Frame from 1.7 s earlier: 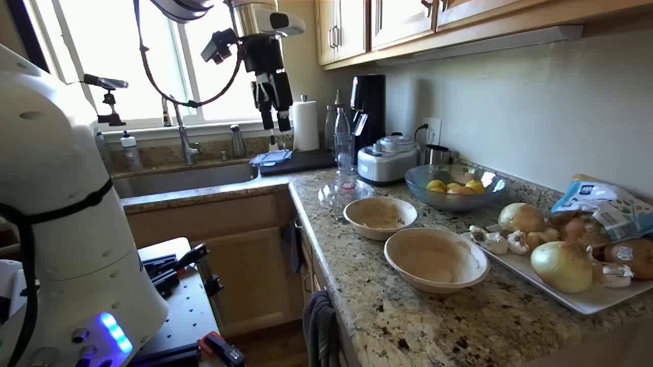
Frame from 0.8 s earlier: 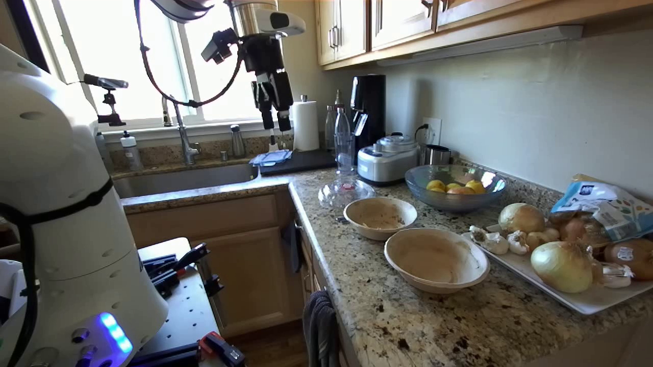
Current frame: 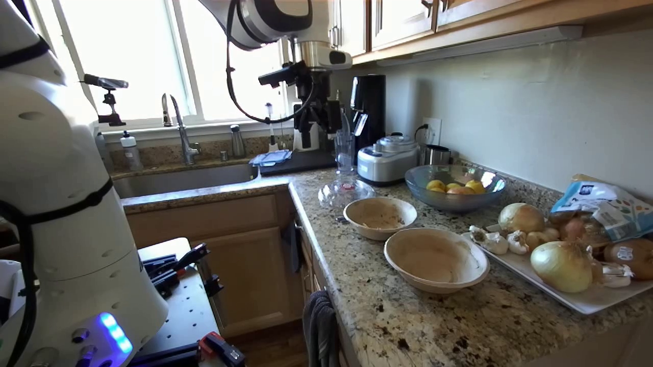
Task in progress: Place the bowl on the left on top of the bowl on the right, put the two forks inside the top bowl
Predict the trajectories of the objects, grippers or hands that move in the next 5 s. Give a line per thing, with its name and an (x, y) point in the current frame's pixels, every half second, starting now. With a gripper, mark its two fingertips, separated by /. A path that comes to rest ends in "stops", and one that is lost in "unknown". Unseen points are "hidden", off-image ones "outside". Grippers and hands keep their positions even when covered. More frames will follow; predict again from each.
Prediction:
gripper: (330, 149)/(308, 147) (352, 160)/(328, 158) (351, 163)/(328, 160) (359, 175)/(335, 173) (365, 185)/(341, 183) (364, 186)/(340, 185) (358, 200)/(335, 198) (357, 210)/(335, 206) (356, 215)/(344, 213) (356, 212)/(352, 212) (357, 210)/(355, 210)

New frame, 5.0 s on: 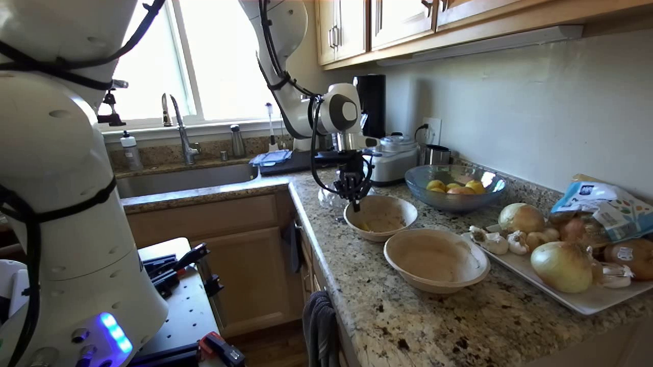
beige bowl with food scraps: (381, 217) (380, 208) (390, 194) (400, 188) (413, 195) (428, 217) (436, 243) (432, 246) (428, 250) stops
gripper: (357, 210)/(355, 210) (354, 200)/(352, 200) (360, 187)/(358, 187) (372, 182)/(370, 183) (384, 185)/(382, 186) (396, 206)/(395, 207) (405, 225)/(403, 226) (404, 235)/(402, 235) (408, 213)/(396, 215) (396, 178)/(375, 184) (378, 177)/(357, 178)

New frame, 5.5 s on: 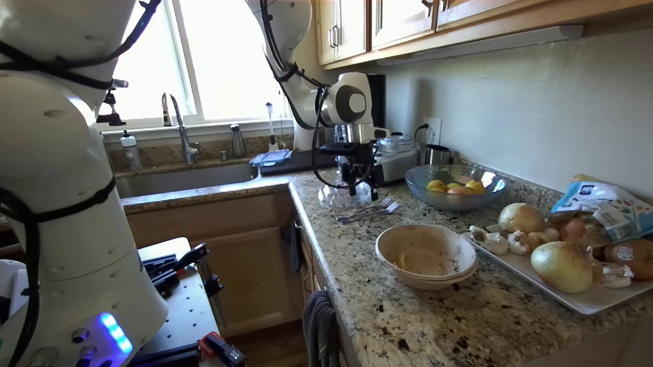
metal fork: (372, 213) (372, 213) (372, 213) (372, 213) (372, 214) (372, 214) (375, 208) (378, 201) (382, 193) (388, 195) (386, 209)
gripper: (374, 199)/(354, 195) (375, 211)/(356, 205) (379, 216)/(360, 210) (380, 219)/(363, 212) (376, 220)/(365, 216) (373, 219)/(365, 216) (368, 217)/(366, 216) (372, 212)/(370, 211) (382, 199)/(380, 198) (388, 197)/(387, 197) (379, 210)/(378, 210)

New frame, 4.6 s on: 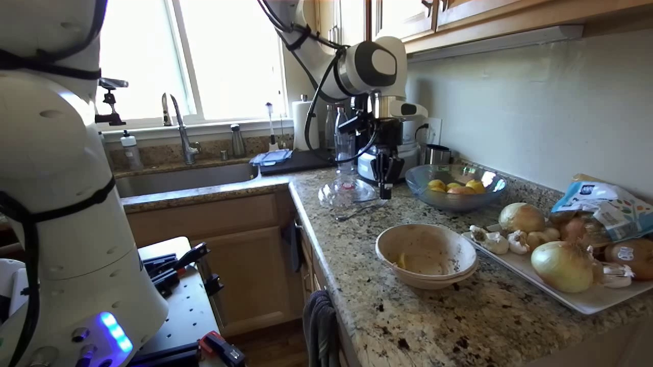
metal fork: (389, 197) (386, 212) (384, 231) (390, 240) (407, 254) (413, 258) stops
gripper: (387, 199)/(386, 198) (378, 214)/(378, 213) (380, 232)/(380, 232) (385, 238)/(384, 238) (385, 242)/(384, 241) (393, 225)/(388, 220) (393, 186)/(381, 183) (386, 188)/(371, 184) (378, 198)/(362, 193) (372, 204)/(356, 199) (372, 211)/(355, 206)

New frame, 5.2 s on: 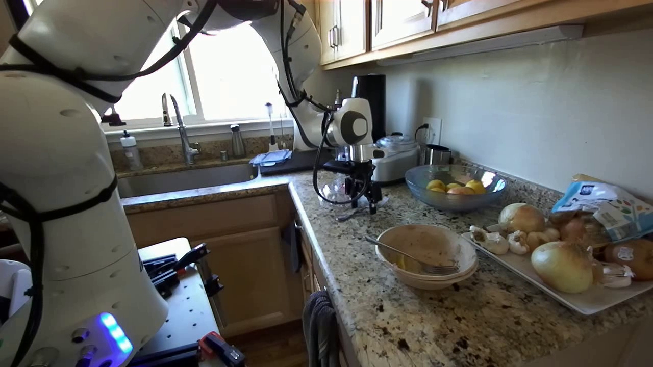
metal fork: (364, 210) (364, 210) (364, 210) (366, 211) (369, 206) (376, 189) (385, 193) (389, 208) (391, 225) (398, 236) (410, 238)
gripper: (373, 213)/(355, 207) (368, 212)/(358, 209) (365, 212)/(360, 210) (364, 212)/(362, 212) (367, 210)/(366, 209) (374, 192)/(372, 191) (385, 193)/(383, 193) (384, 213)/(383, 212) (382, 232)/(382, 231) (394, 238)/(394, 237) (407, 240)/(406, 239)

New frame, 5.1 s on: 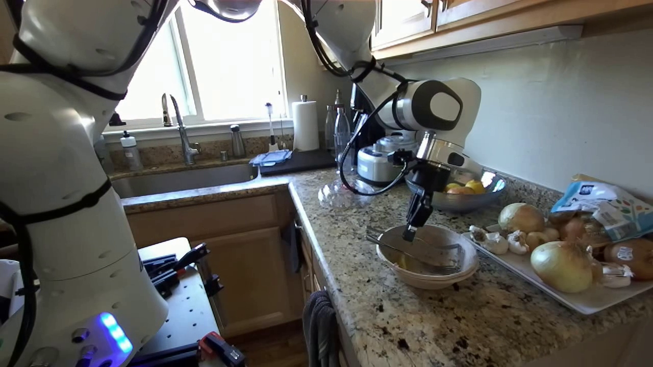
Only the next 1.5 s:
metal fork: (412, 239) (413, 252) stops
gripper: (408, 241)/(407, 239) (409, 230)/(405, 224) (404, 186)/(392, 180) (390, 174)/(374, 168)

